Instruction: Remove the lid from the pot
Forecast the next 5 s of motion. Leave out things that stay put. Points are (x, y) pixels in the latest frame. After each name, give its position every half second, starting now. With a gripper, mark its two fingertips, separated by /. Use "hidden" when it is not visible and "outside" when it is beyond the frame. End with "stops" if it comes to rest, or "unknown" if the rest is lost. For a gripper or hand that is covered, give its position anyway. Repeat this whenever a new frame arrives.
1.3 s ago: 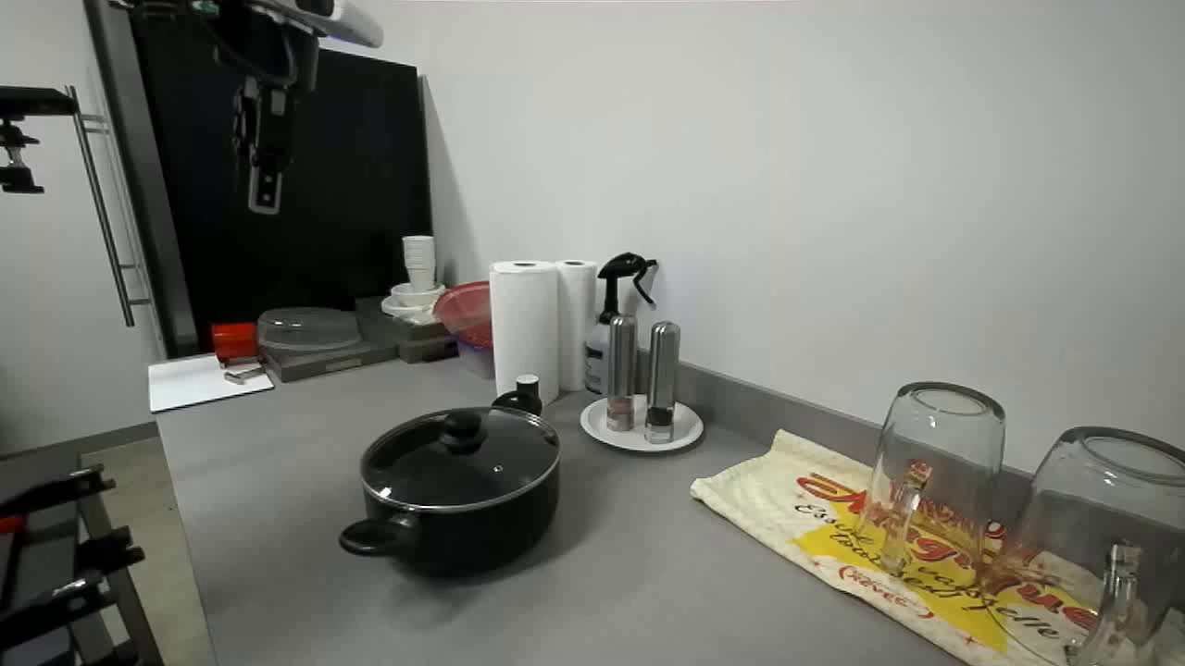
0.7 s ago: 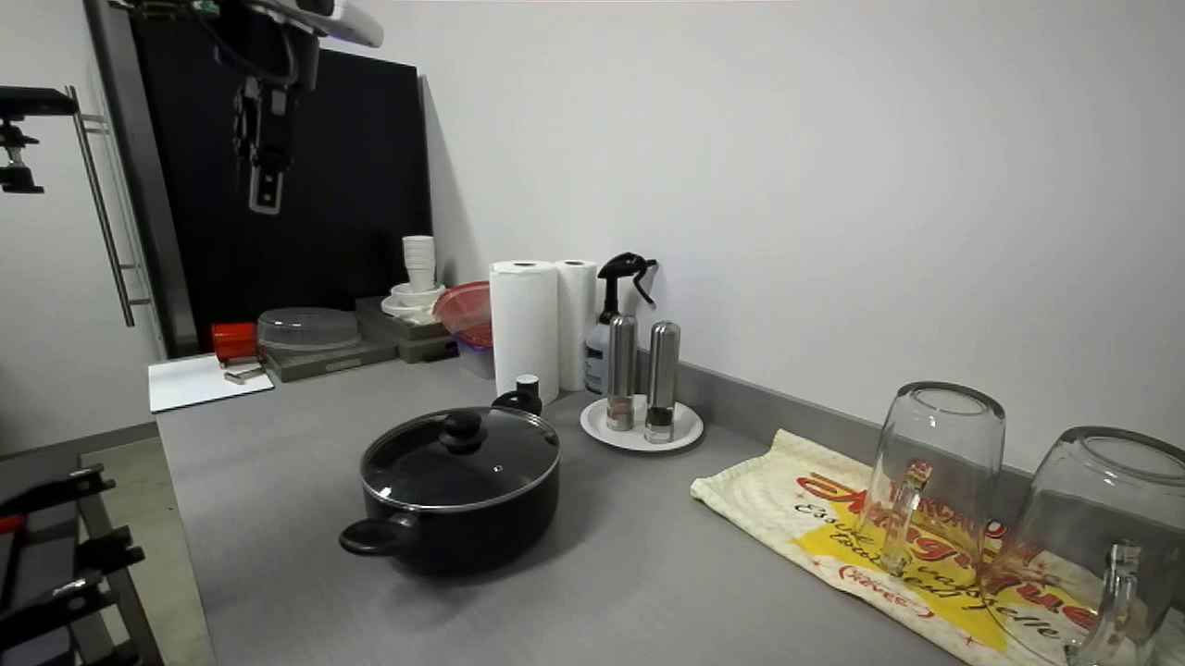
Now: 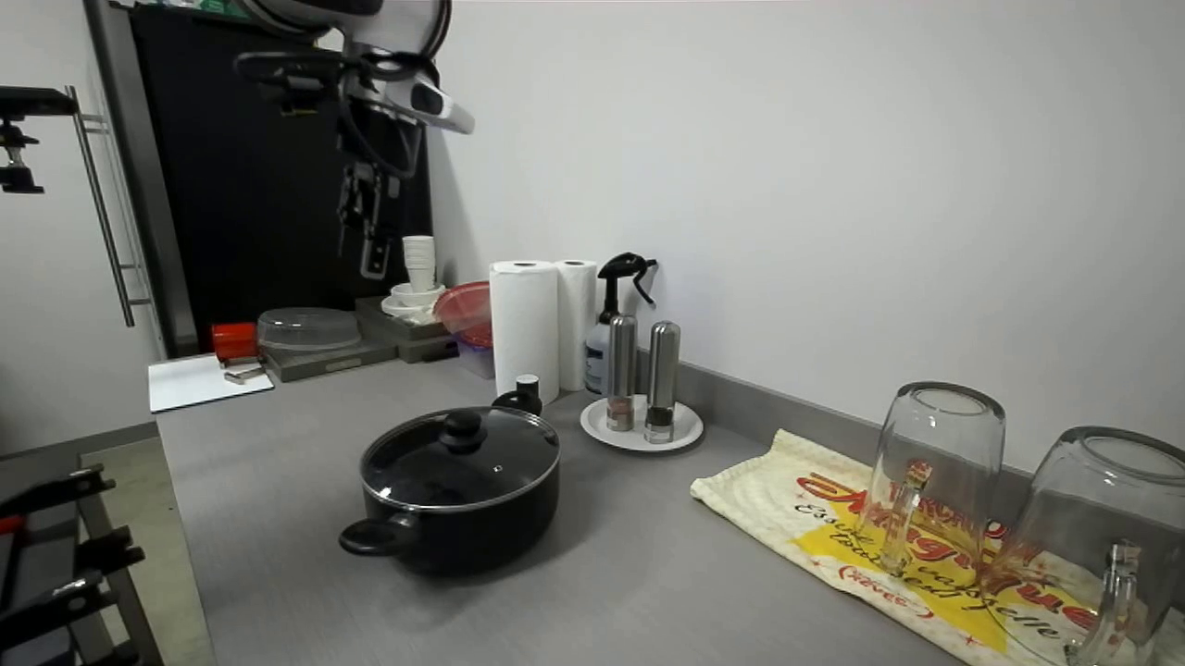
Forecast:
glass lid with black knob: (459, 457) (459, 457) (459, 457) (459, 457) (460, 457) (460, 457) (461, 457) (461, 456) (461, 453) (461, 452) (469, 407)
gripper: (375, 280)/(354, 265) (425, 359)/(410, 339) (443, 385)/(433, 363) (468, 387)/(460, 368) (462, 437)/(457, 415) (477, 425)/(472, 404) (473, 428)/(468, 406) (462, 444)/(460, 427) (463, 439)/(461, 426) (463, 438)/(461, 426) (475, 391)/(470, 382)

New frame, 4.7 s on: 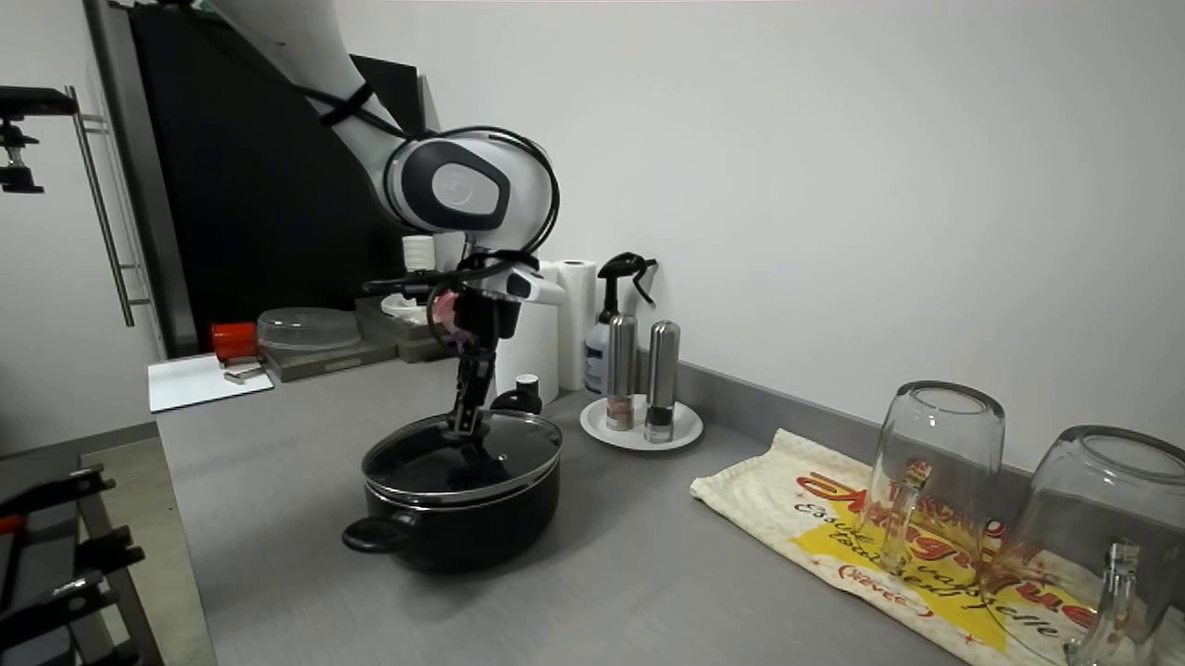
glass lid with black knob: (461, 451) (473, 386) (445, 363) (413, 345) (381, 326) (350, 389) (351, 402) (371, 402) (385, 408) stops
gripper: (463, 435)/(461, 423) (476, 367)/(469, 359) (446, 310)/(434, 308) (406, 277)/(389, 279) (393, 307)/(373, 308) (365, 374)/(343, 373) (364, 390)/(344, 388) (381, 388)/(364, 384) (394, 397)/(378, 394) (389, 398)/(372, 395) (395, 397)/(369, 392)

